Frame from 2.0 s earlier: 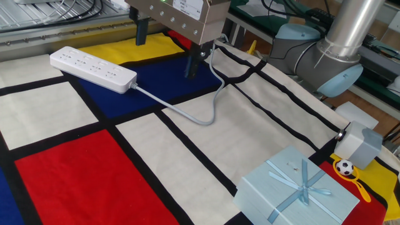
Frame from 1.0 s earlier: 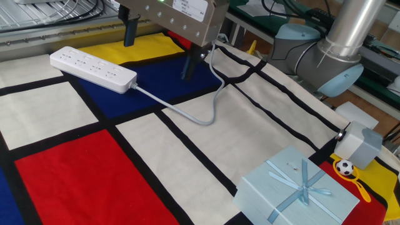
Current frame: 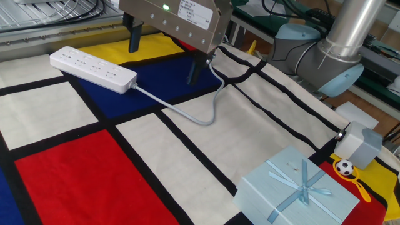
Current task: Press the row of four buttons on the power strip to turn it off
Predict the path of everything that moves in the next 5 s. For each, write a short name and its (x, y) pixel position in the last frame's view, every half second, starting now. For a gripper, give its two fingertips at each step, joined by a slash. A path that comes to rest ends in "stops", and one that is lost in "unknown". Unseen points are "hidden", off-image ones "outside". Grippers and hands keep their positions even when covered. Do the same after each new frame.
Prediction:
robot gripper: (133, 51)/(191, 84) (139, 56)/(196, 88) (139, 58)/(194, 90) (136, 54)/(191, 89) (144, 57)/(201, 88) (152, 62)/(212, 86) (154, 62)/(215, 86) (138, 58)/(197, 79) (117, 50)/(172, 68) (107, 47)/(156, 65) (104, 45)/(146, 66)

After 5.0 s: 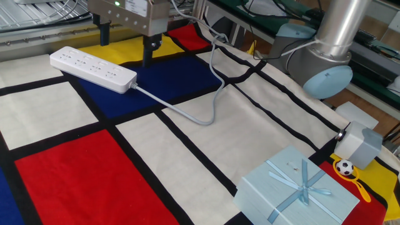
robot gripper: (104, 45)/(146, 66) (94, 44)/(135, 64) (91, 43)/(128, 60) (90, 44)/(128, 62) (92, 48)/(129, 67) (95, 51)/(132, 69) (107, 51)/(143, 68) (111, 55)/(146, 73) (110, 59)/(145, 77) (113, 65)/(148, 82) (116, 68)/(150, 85)

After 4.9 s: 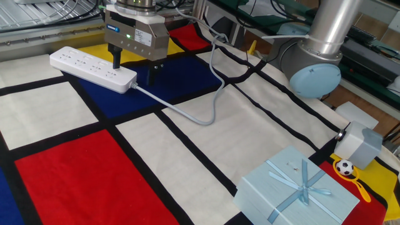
robot gripper: (116, 68)/(150, 85) (117, 69)/(149, 84) (117, 69)/(147, 84) (118, 70)/(146, 83) (117, 70)/(140, 82) (114, 69)/(136, 80) (112, 67)/(134, 78) (114, 66)/(136, 77) (115, 68)/(137, 79) stops

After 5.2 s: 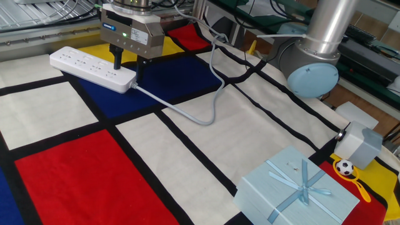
robot gripper: (117, 69)/(139, 80) (118, 69)/(140, 80) (118, 66)/(140, 77) (114, 58)/(136, 69) (103, 58)/(127, 68) (101, 62)/(126, 71) (98, 61)/(129, 72) (101, 62)/(131, 73) (102, 63)/(132, 74) (102, 64)/(132, 75) (102, 59)/(133, 70)

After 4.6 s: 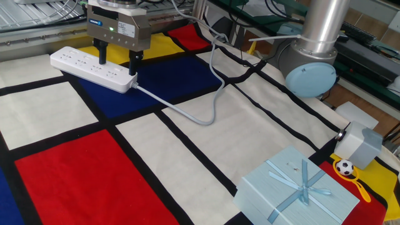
robot gripper: (102, 64)/(132, 75) (102, 58)/(133, 69) (100, 54)/(129, 65) (92, 54)/(120, 64) (85, 54)/(113, 63) (81, 54)/(112, 64) (84, 55)/(114, 65) (88, 56)/(118, 66) stops

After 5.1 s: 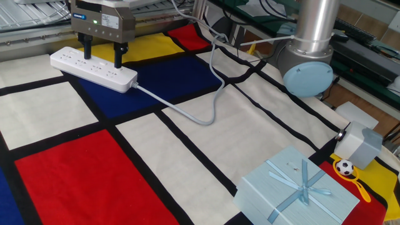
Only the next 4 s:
robot gripper: (88, 59)/(118, 68) (88, 51)/(118, 61) (78, 48)/(109, 56) (72, 51)/(104, 59) (71, 52)/(103, 60) (72, 53)/(104, 61) (75, 50)/(106, 58) stops

